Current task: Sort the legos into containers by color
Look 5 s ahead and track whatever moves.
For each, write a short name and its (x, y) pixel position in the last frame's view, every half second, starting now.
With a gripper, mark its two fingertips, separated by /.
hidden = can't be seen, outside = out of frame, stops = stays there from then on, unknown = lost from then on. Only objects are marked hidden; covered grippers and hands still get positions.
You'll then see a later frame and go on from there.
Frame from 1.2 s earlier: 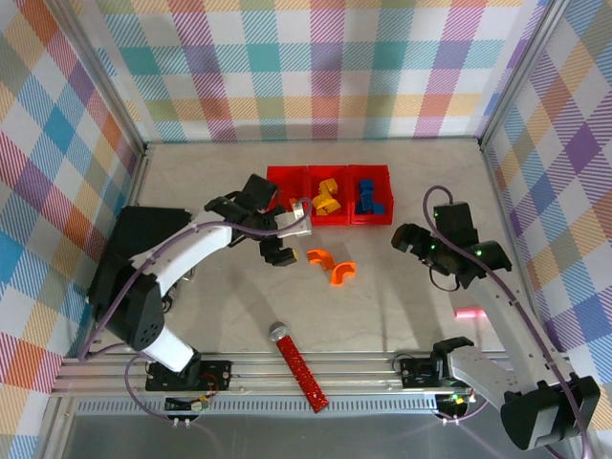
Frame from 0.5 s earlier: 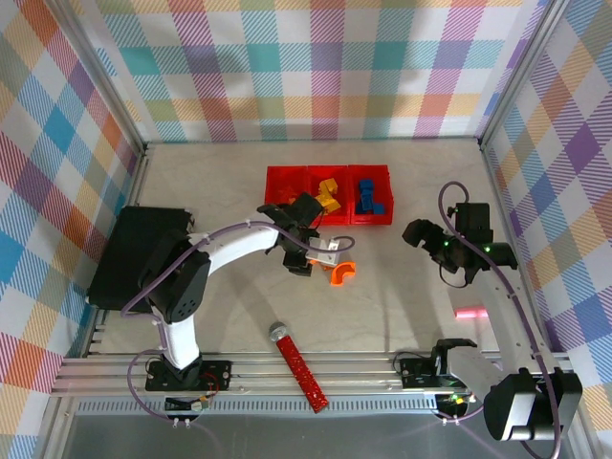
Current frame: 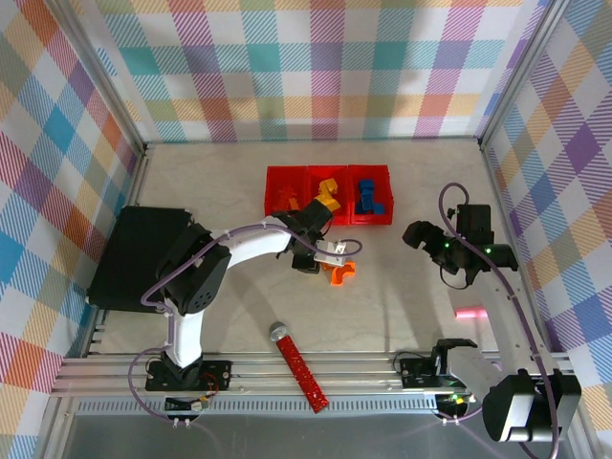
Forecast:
orange curved lego: (320, 258) (321, 257) (322, 253) (319, 255) hidden (286, 190) (287, 193) stops
robot's left gripper: (318, 254)/(316, 267) (320, 251)/(319, 261) (321, 252)/(320, 254) (316, 252)/(316, 252) (298, 200)/(298, 200) (285, 185)/(285, 185) (278, 184)/(287, 192) (287, 192)/(297, 203) (290, 241)/(321, 253) (311, 257)/(339, 272) (311, 262)/(333, 276)
robot's right gripper: (409, 236)/(435, 253) (409, 238)/(434, 254) (409, 238)/(435, 255) (411, 237)/(437, 254) (411, 238)/(437, 255) (410, 240)/(437, 256) (409, 242)/(436, 259) (407, 242)/(432, 258) (404, 245)/(429, 261) (404, 249)/(429, 266) (403, 249)/(428, 265)

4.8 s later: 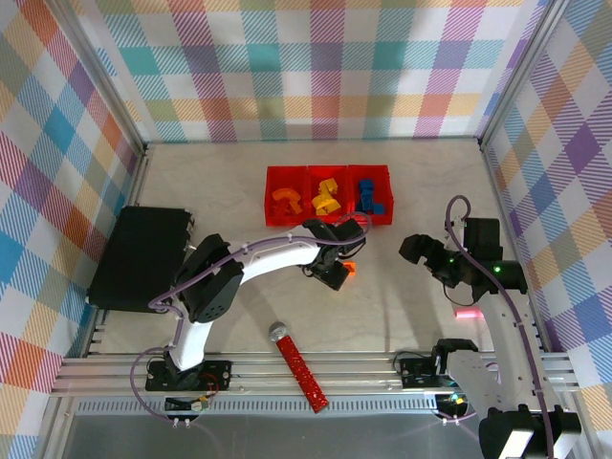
orange arch lego: (342, 273) (341, 272) (342, 273) (342, 273) (338, 267) (318, 236) (299, 204) (284, 192) stops
robot's left gripper: (307, 264)/(332, 279) (315, 263)/(330, 272) (321, 268)/(335, 276) (329, 273)/(333, 275) (331, 274)/(331, 274) (296, 229)/(297, 229) (279, 185)/(279, 185) (273, 188)/(291, 184) (254, 167)/(285, 164) (213, 202)/(249, 204) (181, 224)/(216, 218)
robot's right gripper: (403, 249)/(428, 265) (403, 249)/(428, 265) (403, 250)/(428, 266) (403, 250)/(428, 265) (403, 250)/(428, 266) (402, 251)/(427, 267) (401, 252)/(426, 267) (401, 251)/(426, 266) (405, 247)/(433, 262) (409, 223)/(441, 229) (402, 231)/(431, 232)

